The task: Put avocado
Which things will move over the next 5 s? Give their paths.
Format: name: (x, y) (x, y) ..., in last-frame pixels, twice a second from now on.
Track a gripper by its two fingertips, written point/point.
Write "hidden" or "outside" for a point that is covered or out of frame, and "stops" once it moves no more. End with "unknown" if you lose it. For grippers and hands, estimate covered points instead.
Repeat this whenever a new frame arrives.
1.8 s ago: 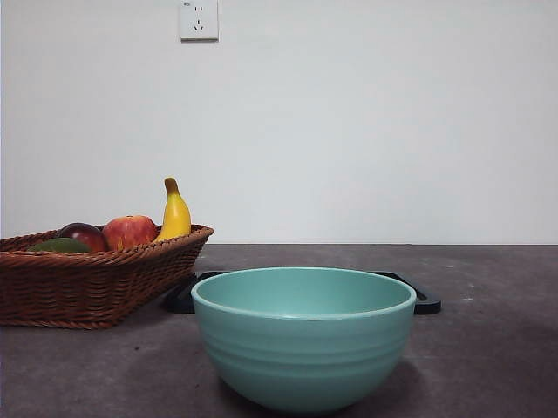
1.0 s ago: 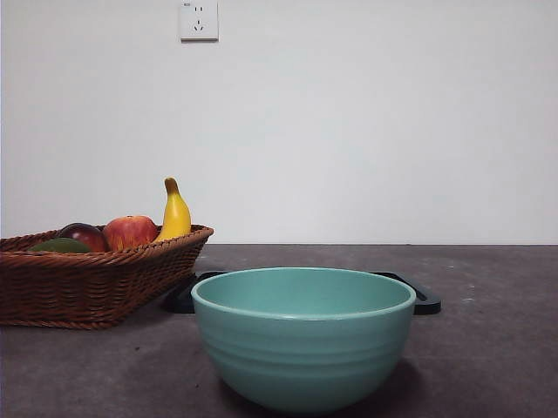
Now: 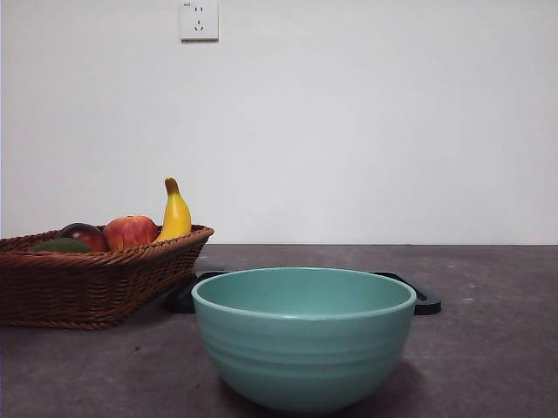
green avocado: (58, 258) (58, 258) (58, 258) (57, 258) (69, 198) (128, 110) (240, 160) (297, 282) (306, 323) (309, 328) (309, 328)
left gripper: outside outside (8, 189)/(71, 175) (27, 245)/(80, 238) (51, 208)/(101, 209) (112, 117)/(169, 113) (221, 170)/(287, 161) (280, 285)/(341, 294) (286, 313)/(341, 330) (254, 143)/(306, 119) (87, 64)/(130, 33)

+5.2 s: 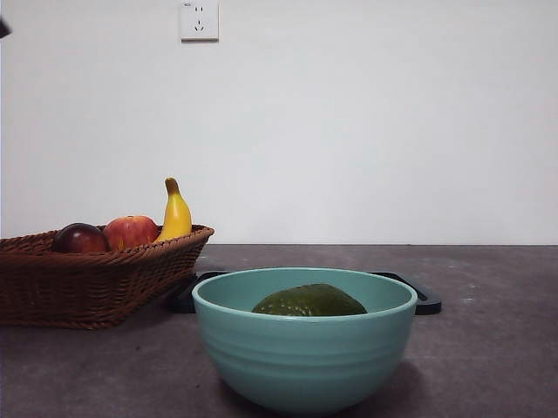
green avocado: (309, 328) (309, 328) (309, 328) (309, 328) (285, 324) (265, 207) (288, 228) (286, 256) stops
teal bowl: (303, 338) (303, 338) (303, 338) (303, 338) (285, 338) (268, 218) (293, 234) (292, 264) stops
right gripper: outside (417, 96)/(467, 145) (332, 242)/(386, 250) (319, 291)/(360, 283) (328, 300)/(339, 292) (315, 196)/(325, 192) (330, 221)/(337, 218) (327, 249)/(334, 246) outside (432, 0)/(469, 17) (447, 0)/(487, 12)

